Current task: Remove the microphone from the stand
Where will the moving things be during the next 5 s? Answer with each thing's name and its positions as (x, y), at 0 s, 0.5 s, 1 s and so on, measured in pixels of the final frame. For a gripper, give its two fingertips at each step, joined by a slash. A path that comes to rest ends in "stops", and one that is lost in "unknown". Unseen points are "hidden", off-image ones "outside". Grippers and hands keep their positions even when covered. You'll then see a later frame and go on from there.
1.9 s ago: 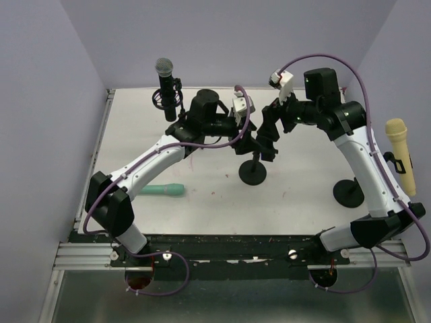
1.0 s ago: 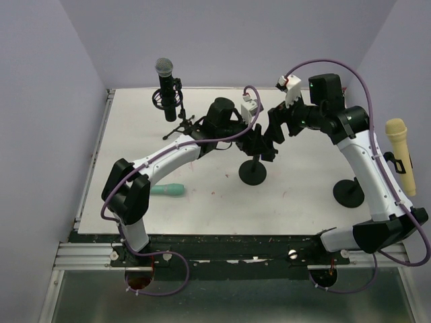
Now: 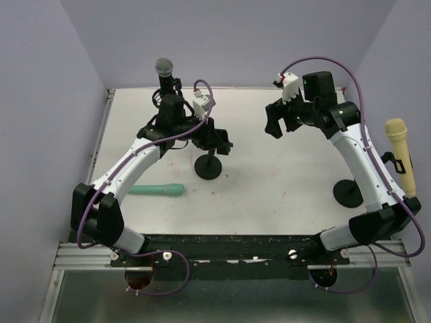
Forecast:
black round-base stand with clip: (210, 155) (181, 155) (152, 155) (141, 145) (137, 142) stops
black microphone with silver head: (167, 90) (167, 90) (167, 90) (167, 90) (167, 90) (167, 90) (167, 90) (167, 90) (167, 90) (166, 89) (182, 96)
black tripod stand with shock mount: (178, 114) (178, 114) (178, 114) (178, 114) (178, 114) (178, 114) (178, 114) (178, 114) (178, 114) (178, 114) (186, 123)
robot's left gripper: (220, 139)/(225, 144) (196, 150)/(202, 156) (157, 138)/(166, 141) (136, 126)/(144, 124) (122, 121)/(140, 118) (103, 122)/(128, 121) (122, 107)/(147, 116) (137, 81)/(160, 93) (155, 77)/(175, 87) (167, 75)/(179, 80) (181, 78)/(188, 84)
robot's right gripper: (266, 129)/(284, 117) (258, 123)/(274, 112) (255, 121)/(271, 111) (255, 121)/(270, 111) (254, 122)/(269, 111) (242, 121)/(256, 107) (234, 128)/(247, 113) (238, 98)/(257, 80) (236, 102)/(255, 86) (236, 110)/(254, 94) (238, 114)/(255, 97)

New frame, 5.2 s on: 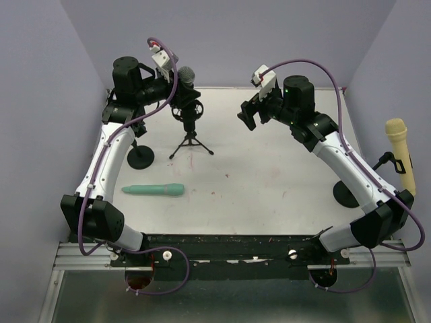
black microphone with silver head: (188, 98) (200, 105) (200, 107) (200, 107) (200, 105) (189, 65) hidden hidden (150, 167) (151, 171) (150, 179)
black tripod stand with shock mount: (190, 127) (202, 136) stops
robot's left gripper: (194, 85)/(200, 92) (210, 93)/(213, 101) (208, 94)/(212, 102) (208, 93)/(212, 101) (208, 92)/(212, 99) (196, 48)/(202, 59) (154, 70)/(163, 83) (155, 160)/(158, 171) (166, 161)/(166, 170) (166, 167)/(167, 176) (165, 176)/(165, 185)
robot's right gripper: (238, 114)/(256, 97) (239, 114)/(257, 96) (226, 120)/(236, 99) (208, 125)/(211, 106) (202, 129)/(204, 112) (201, 128)/(204, 111) (220, 118)/(229, 94) (252, 121)/(269, 105) (257, 120)/(274, 104) (260, 122)/(278, 105) (260, 125)/(277, 109)

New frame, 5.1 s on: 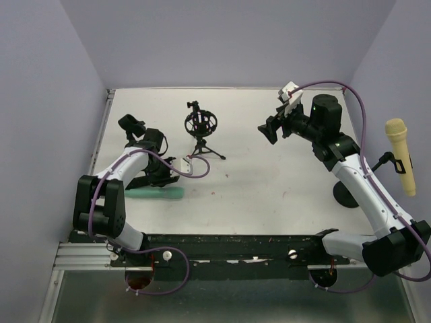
black microphone with silver head: (150, 181) (150, 186) (150, 188) (150, 190) (150, 189) (150, 187) stops
black tripod stand with shock mount: (202, 136) (202, 136) (202, 136) (202, 136) (202, 136) (202, 136) (202, 135) (207, 136) (219, 139) (221, 142) (222, 145)
teal microphone: (154, 193) (152, 202) (150, 211) (147, 219) (145, 224) (144, 228) (142, 233) stops
robot's left gripper: (164, 177)/(164, 186) (163, 179)/(162, 192) (162, 183)/(162, 193) (163, 184)/(163, 193) (177, 163)/(180, 176) (177, 137)/(187, 150) (179, 115)/(191, 131) (202, 120)/(208, 139) (210, 126)/(213, 141) (205, 132)/(208, 148) (196, 132)/(202, 153)
robot's right gripper: (259, 126)/(276, 109) (259, 128)/(276, 111) (259, 128)/(275, 112) (259, 129)/(275, 113) (249, 133)/(262, 116) (226, 129)/(232, 109) (210, 131)/(213, 109) (215, 134)/(217, 116) (221, 142)/(226, 118) (243, 120)/(249, 101) (237, 136)/(238, 117)

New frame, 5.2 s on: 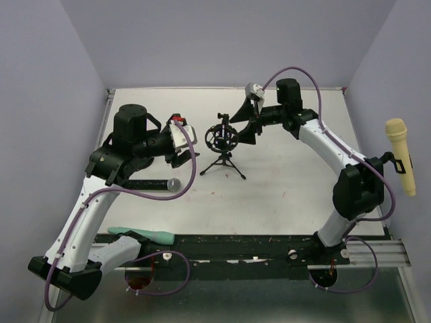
black tripod stand with shock mount: (223, 147) (222, 141) (236, 133) (241, 132) (241, 134) (239, 137) (238, 140) (234, 146) stops
robot's left gripper: (195, 133)/(200, 154) (195, 132)/(201, 153) (196, 143)/(207, 157) (205, 125)/(215, 138) (205, 131)/(214, 147) (207, 138)/(214, 155) (209, 138)/(216, 156) (213, 136)/(219, 154) (210, 139)/(216, 157) (221, 146)/(226, 163) (232, 152)/(233, 164)
robot's right gripper: (230, 140)/(229, 122) (221, 124)/(221, 124) (241, 113)/(241, 113) (253, 110)/(253, 110) (241, 131)/(253, 124) (237, 129)/(246, 118) (243, 125)/(243, 125) (238, 129)/(241, 126) (231, 136)/(236, 126) (232, 130)/(234, 127) (231, 129)/(234, 126)

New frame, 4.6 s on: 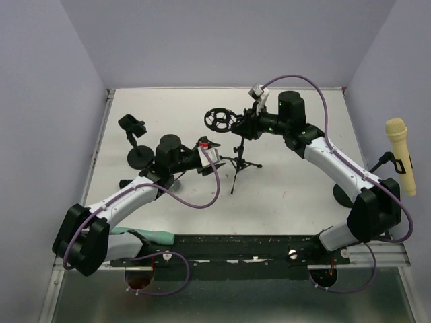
black tripod stand with shock mount: (233, 146) (233, 146) (233, 145) (233, 145) (230, 137) (231, 136) (232, 142) stops
robot's left gripper: (222, 146)/(226, 163) (232, 152)/(232, 164) (233, 145)/(234, 155) (236, 148)/(236, 152) (230, 141)/(232, 144) (236, 136)/(236, 135) (230, 152)/(233, 138) (212, 132)/(222, 124) (185, 103)/(203, 109) (199, 135)/(204, 153) (228, 149)/(226, 164)
robot's right gripper: (232, 130)/(234, 127) (231, 129)/(234, 126) (230, 128)/(233, 126) (231, 127)/(234, 125) (232, 122)/(235, 120) (232, 119)/(235, 115) (231, 126)/(234, 122) stops

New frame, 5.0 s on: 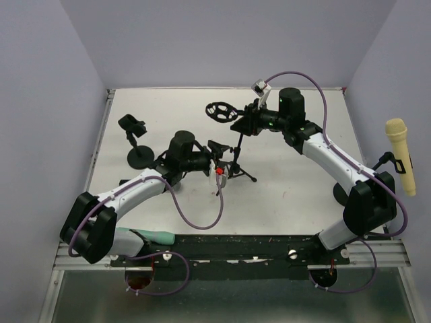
black tripod stand with shock mount: (232, 145) (232, 145) (230, 143) (227, 138) (232, 137) (228, 126) (226, 116) (226, 108) (220, 104) (218, 118) (218, 121)
robot's left gripper: (230, 148)/(228, 163) (234, 144)/(232, 154) (232, 147)/(232, 152) (230, 134)/(231, 137) (228, 137)/(229, 138) (220, 130)/(220, 130) (215, 124)/(216, 126) (197, 123)/(201, 126) (191, 125)/(195, 129) (191, 127)/(196, 130) (196, 125)/(209, 134)
robot's right gripper: (231, 127)/(233, 125) (230, 128)/(233, 125) (231, 127)/(233, 125) (230, 122)/(232, 119) (225, 115)/(227, 113) (227, 106)/(229, 104) (229, 111)/(232, 109) (219, 85)/(222, 82) (213, 87)/(217, 84) (223, 108)/(237, 96) (254, 124)/(271, 108)

